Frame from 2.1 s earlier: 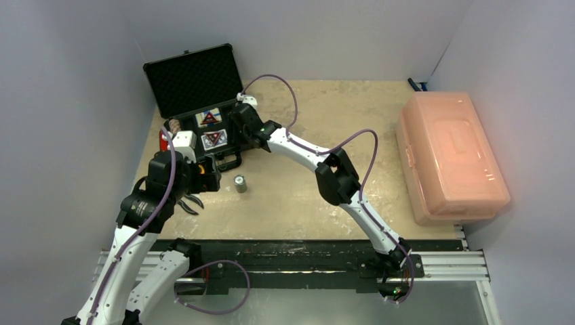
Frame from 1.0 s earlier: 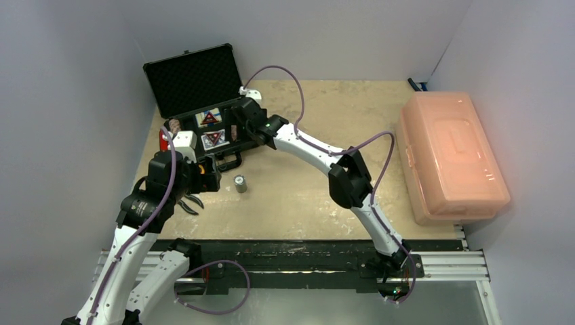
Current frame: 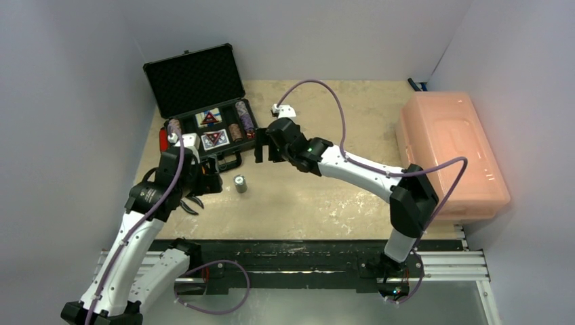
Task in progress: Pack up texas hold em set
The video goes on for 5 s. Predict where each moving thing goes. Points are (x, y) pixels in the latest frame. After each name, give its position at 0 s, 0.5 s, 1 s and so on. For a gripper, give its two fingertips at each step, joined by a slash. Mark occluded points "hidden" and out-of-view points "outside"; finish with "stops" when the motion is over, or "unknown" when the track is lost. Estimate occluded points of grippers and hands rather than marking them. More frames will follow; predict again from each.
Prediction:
robot's left gripper: (193, 185)/(221, 182) (201, 194)/(227, 189) (221, 198)/(246, 197) (231, 192)/(252, 191) (240, 189)/(251, 190) (249, 190)/(249, 190) (257, 180)/(257, 180) (268, 172)/(268, 172) (276, 167)/(276, 167) (280, 166)/(280, 166) (234, 175)/(257, 176)
robot's right gripper: (256, 152)/(281, 149) (273, 165)/(298, 162) (281, 169)/(306, 166) (286, 171)/(312, 169) (290, 174)/(315, 171) (290, 174)/(315, 171) (288, 171)/(313, 172) (289, 161)/(307, 174) (287, 158)/(302, 175) (288, 153)/(299, 173) (290, 161)/(306, 178)

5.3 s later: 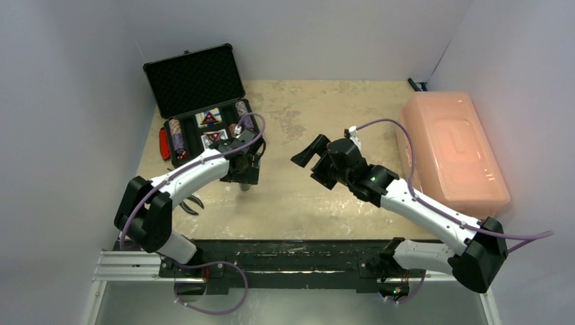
green poker chip stack: (244, 183) (244, 183) (244, 183) (232, 175) (209, 159) (192, 146) (189, 139) (190, 134) (190, 130) stops
robot's left gripper: (232, 181)/(250, 183) (236, 181)/(250, 182) (240, 182)/(249, 182) (226, 176)/(236, 176) (201, 156)/(211, 155) (186, 147)/(195, 145) (185, 139)/(194, 137) (185, 134)/(194, 132) (185, 129)/(193, 127) (183, 126)/(193, 123) (181, 117)/(193, 113)
robot's right gripper: (294, 158)/(311, 174) (294, 159)/(313, 173) (294, 159)/(313, 173) (297, 159)/(316, 172) (300, 158)/(320, 171) (303, 156)/(322, 169) (306, 155)/(326, 168) (309, 155)/(329, 167) (307, 152)/(329, 164) (306, 151)/(328, 163) (304, 149)/(326, 160)

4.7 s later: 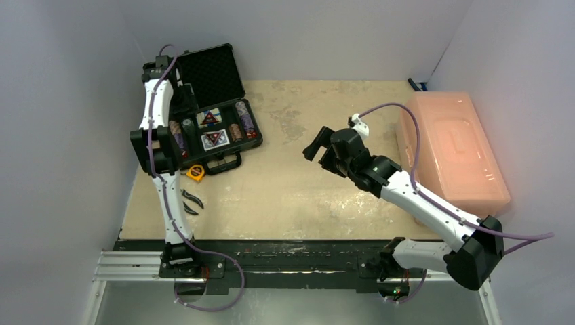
black poker case: (204, 110) (204, 110) (204, 110) (204, 110) (204, 110) (204, 110) (204, 110) (204, 110) (206, 109) (223, 110) (253, 120)
green poker chip stack: (189, 127) (190, 130) (191, 136) (193, 141) (193, 141) (193, 141) (193, 141) (193, 141) (195, 141) (213, 142) (239, 151)
robot's left gripper: (180, 121)/(196, 116) (186, 123)/(192, 120) (189, 134)/(191, 133) (185, 138)/(194, 133) (168, 141)/(183, 132) (159, 132)/(177, 121) (163, 130)/(180, 121) (168, 130)/(183, 123) (170, 131)/(186, 125) (187, 130)/(202, 126) (214, 135)/(230, 132)

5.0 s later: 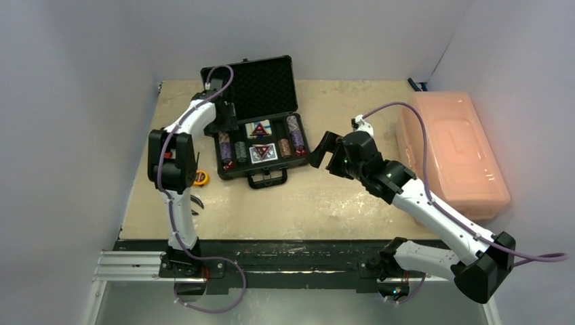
black poker case: (256, 121) (266, 138) (271, 150) stops
green poker chip stack: (241, 152) (248, 169) (254, 182) (255, 189) stops
robot's left gripper: (217, 137)/(233, 135) (225, 153)/(241, 151) (228, 168)/(245, 165) (228, 172)/(253, 167) (217, 152)/(244, 149) (202, 120)/(228, 118) (203, 83)/(226, 82) (195, 69)/(209, 63) (199, 70)/(207, 63) (208, 79)/(211, 75) (218, 102)/(219, 99)
robot's right gripper: (309, 157)/(331, 165) (310, 157)/(333, 165) (313, 158)/(335, 166) (314, 160)/(337, 168) (318, 160)/(340, 169) (325, 165)/(347, 175) (333, 174)/(356, 185) (333, 180)/(356, 189) (325, 183)/(348, 189) (311, 184)/(324, 185) (295, 161)/(296, 161)

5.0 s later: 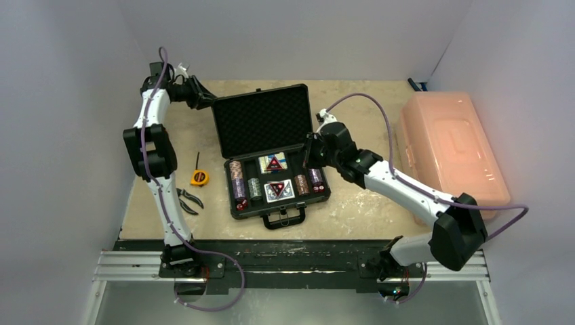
black poker case: (270, 154) (270, 155) (270, 156) (270, 158) (271, 160) (271, 163) (272, 168) (274, 173) (275, 177) stops
robot's left gripper: (218, 102)/(220, 100) (225, 106)/(227, 104) (229, 105)/(231, 104) (232, 112)/(233, 110) (235, 117)/(237, 116) (241, 123)/(242, 122) (249, 132)/(250, 132) (253, 137)/(254, 137) (256, 142)/(257, 142) (264, 152)/(265, 152) (271, 162)/(272, 162)
robot's right gripper: (294, 159)/(294, 159) (288, 143)/(288, 143) (288, 141)/(288, 141) (284, 132)/(284, 132) (282, 129)/(282, 129) (289, 133)/(289, 133) (302, 149)/(302, 149) (310, 150)/(310, 150) (317, 157)/(317, 157) (325, 173)/(325, 173) (330, 181)/(330, 181)

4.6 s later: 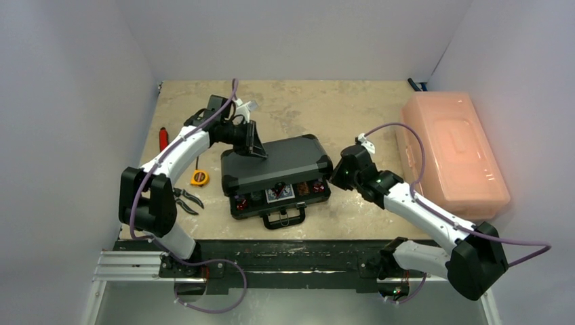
robot's left gripper: (267, 156)/(268, 156) (271, 162)/(272, 162) (271, 165)/(273, 164) (268, 164)/(278, 165) (260, 166)/(280, 171) (253, 163)/(270, 165) (268, 178)/(272, 179) (272, 191)/(272, 191) stops
robot's right gripper: (327, 177)/(327, 177) (330, 181)/(330, 181) (334, 179)/(334, 179) (339, 177)/(339, 177) (330, 172)/(350, 181) (322, 182)/(341, 187) (306, 205)/(319, 205) (299, 217)/(304, 216) (290, 231)/(291, 230) stops

